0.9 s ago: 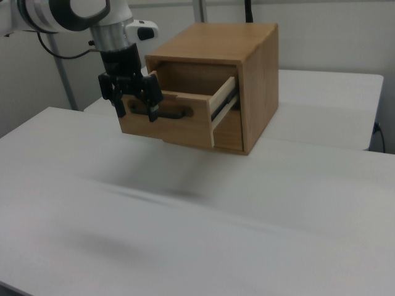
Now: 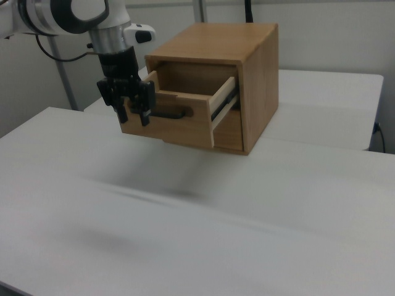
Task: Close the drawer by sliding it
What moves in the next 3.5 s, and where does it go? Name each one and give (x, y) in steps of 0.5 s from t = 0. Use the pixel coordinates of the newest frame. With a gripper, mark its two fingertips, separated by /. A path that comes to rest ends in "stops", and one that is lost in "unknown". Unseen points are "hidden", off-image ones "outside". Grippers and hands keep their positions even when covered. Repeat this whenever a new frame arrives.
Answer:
wooden drawer with black handle: (179, 107) (180, 105) (181, 104) (187, 97) (196, 87) (206, 76) (207, 75) (208, 74)
gripper: (148, 123)/(125, 121) (131, 129)/(126, 128) (144, 124)/(140, 124) (162, 107)/(162, 107) (180, 99)/(180, 99) (188, 91)/(188, 91) (193, 90)/(193, 90) (173, 107)/(170, 105)

